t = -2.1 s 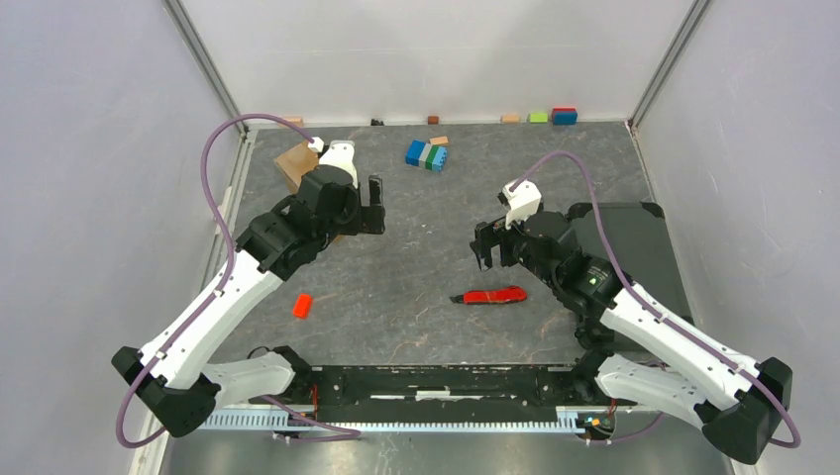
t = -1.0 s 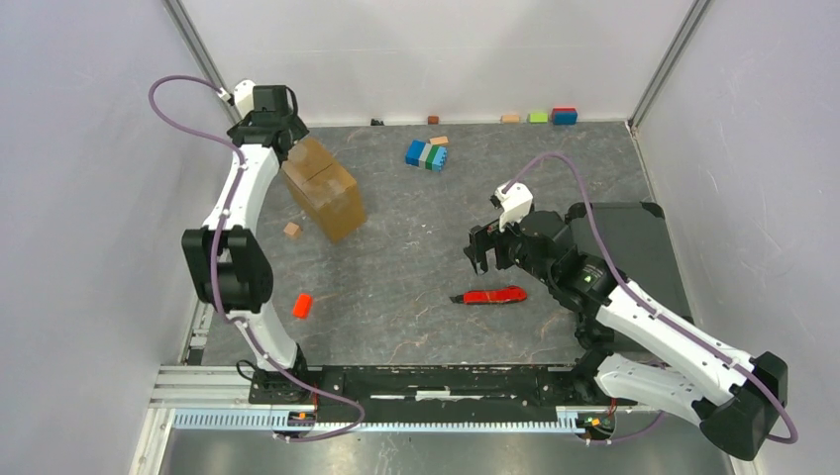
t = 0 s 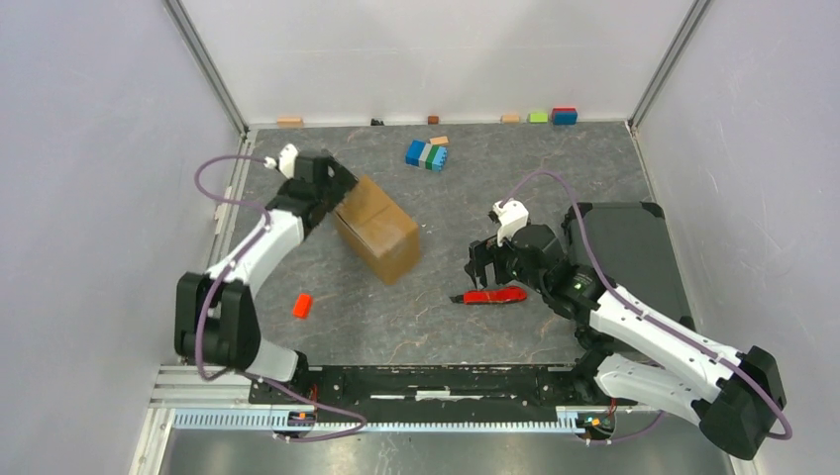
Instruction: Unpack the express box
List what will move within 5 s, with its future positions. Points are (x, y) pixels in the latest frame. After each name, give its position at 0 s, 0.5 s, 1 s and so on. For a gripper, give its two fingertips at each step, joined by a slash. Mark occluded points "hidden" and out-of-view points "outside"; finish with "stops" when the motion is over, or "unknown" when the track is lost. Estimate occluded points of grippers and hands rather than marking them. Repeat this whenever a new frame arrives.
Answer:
brown cardboard box: (375, 230) (385, 239) (395, 248) (405, 251) stops
red utility knife: (490, 297) (490, 297) (490, 297) (490, 297) (490, 297) (490, 298) (491, 302) (488, 300) (492, 287) (496, 279) (496, 279)
robot's left gripper: (327, 202)/(349, 178) (310, 219)/(337, 195) (326, 236)/(350, 221) (329, 263)/(354, 247) (322, 239)/(354, 225) (350, 218)/(383, 213) (355, 223)/(388, 220) (360, 228)/(392, 227) (374, 232)/(404, 231) (384, 232)/(413, 231) (382, 230)/(412, 231)
robot's right gripper: (467, 266)/(499, 250) (454, 276)/(485, 263) (443, 269)/(474, 258) (454, 232)/(488, 226) (483, 249)/(518, 242) (483, 290)/(513, 275) (475, 318)/(501, 302) (486, 313)/(500, 306) (491, 286)/(491, 286) (501, 290)/(529, 277) (496, 294)/(524, 282)

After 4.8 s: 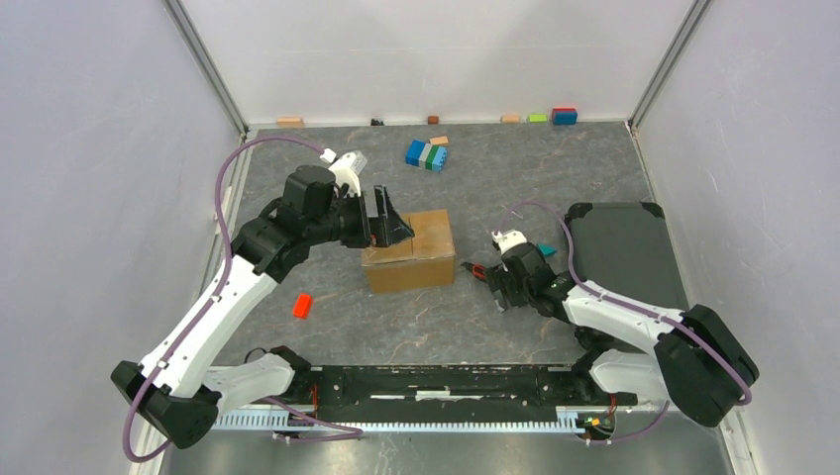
red utility knife: (496, 279) (495, 278) (501, 273) (484, 251) (466, 228) (457, 210) (446, 190) (433, 171) (426, 164) (441, 199) (457, 235)
robot's left gripper: (382, 232)/(412, 232) (384, 230)/(413, 230) (398, 225)/(426, 218) (425, 217)/(449, 206) (441, 210)/(460, 200) (453, 203)/(460, 198) (438, 179)/(439, 178) (417, 153)/(417, 152) (413, 153)/(413, 152) (399, 197)/(406, 176) (375, 182)/(400, 191)
robot's right gripper: (499, 296)/(527, 283) (499, 293)/(516, 288) (508, 290)/(521, 286) (496, 244)/(511, 240) (470, 239)/(485, 233) (469, 235)/(484, 228) (449, 216)/(487, 204) (435, 175)/(456, 173) (439, 169)/(444, 169) (447, 167)/(451, 167) (482, 202)/(487, 198)

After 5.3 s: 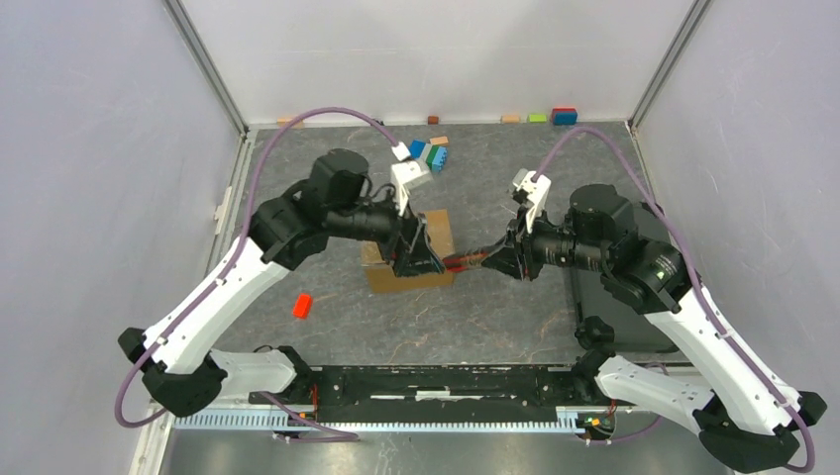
red utility knife: (467, 260) (467, 274) (467, 288) (463, 297) (456, 268) (451, 241) (450, 246) (453, 248) (465, 243) (478, 246) (465, 257)
robot's left gripper: (432, 241)/(445, 267) (451, 277)/(456, 306) (460, 299)/(457, 322) (463, 306)/(462, 310) (462, 266)/(462, 268) (453, 249)/(453, 251) (454, 256)/(453, 258) (452, 258)/(452, 261) (379, 220)/(408, 225) (349, 222)/(380, 213) (382, 214)/(408, 207)
robot's right gripper: (483, 257)/(486, 253) (476, 288)/(477, 283) (475, 289)/(477, 284) (474, 292)/(475, 287) (448, 267)/(465, 237) (435, 231)/(443, 210) (437, 228)/(441, 216) (435, 229)/(437, 225) (470, 210)/(475, 207) (469, 221)/(475, 218) (450, 234)/(455, 231)

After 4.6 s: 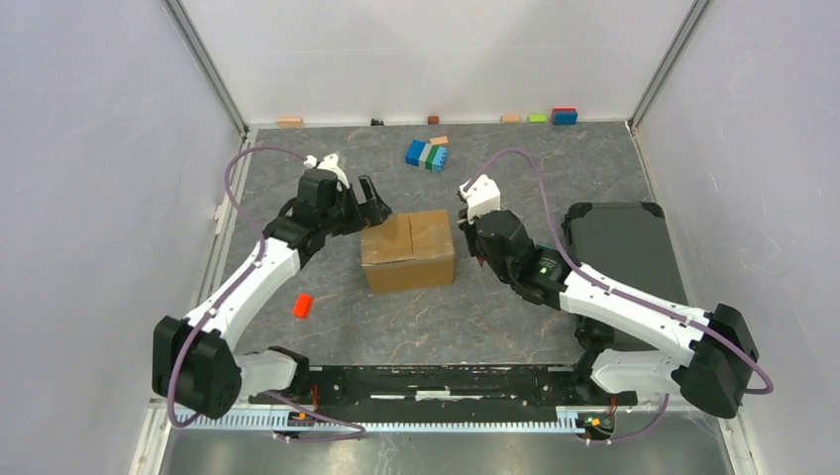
brown cardboard box: (408, 251) (413, 255) (419, 271) (422, 273) (423, 274) (434, 280) stops
red utility knife: (476, 248) (463, 264) (460, 282) (447, 261) (429, 242) (424, 246) (419, 244) (412, 245) stops
robot's left gripper: (360, 219)/(389, 210) (386, 211)/(412, 204) (408, 218)/(433, 214) (387, 206)/(415, 202) (375, 226)/(394, 224) (402, 233)/(413, 232) (385, 230)/(401, 227) (385, 242)/(399, 239) stops
robot's right gripper: (466, 222)/(471, 220) (445, 242)/(450, 239) (446, 265)/(451, 261) (439, 238)/(444, 233) (406, 217)/(410, 212) (408, 227)/(412, 222) (408, 221)/(412, 217) (397, 226)/(401, 222) stops

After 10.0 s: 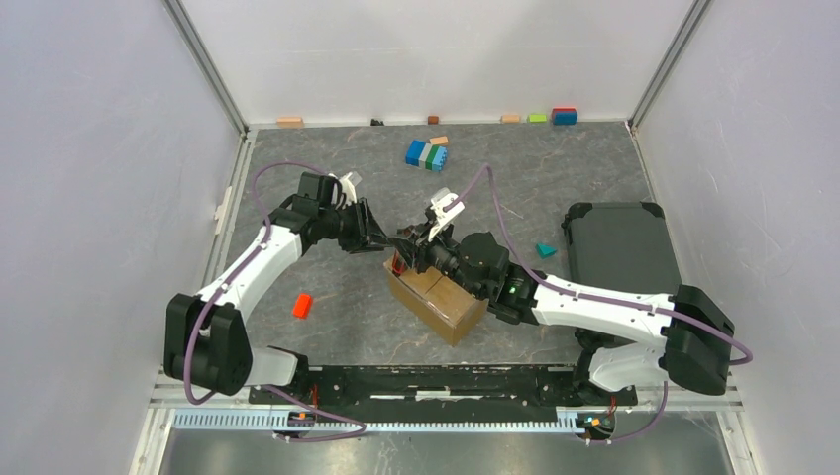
brown cardboard box: (437, 291) (437, 291) (438, 292) (438, 293) (440, 293) (445, 291) (448, 283) (446, 275) stops
red utility knife: (404, 253) (404, 254) (404, 255) (404, 255) (406, 255) (409, 256) (416, 253) (414, 242) (410, 231) stops
robot's left gripper: (385, 246)/(391, 243) (380, 247)/(391, 243) (389, 260)/(393, 258) (383, 251)/(393, 246) (395, 257)/(400, 255) (400, 257)/(404, 255) (404, 243)/(408, 241) (391, 219)/(405, 214) (392, 241)/(403, 235) stops
robot's right gripper: (390, 235)/(395, 232) (393, 234)/(398, 230) (393, 234)/(398, 231) (394, 234)/(399, 231) (394, 235)/(399, 231) (397, 237)/(402, 233) (406, 235)/(411, 231) (402, 213)/(408, 210) (402, 209)/(408, 207) (398, 210)/(404, 207) (402, 216)/(407, 213)

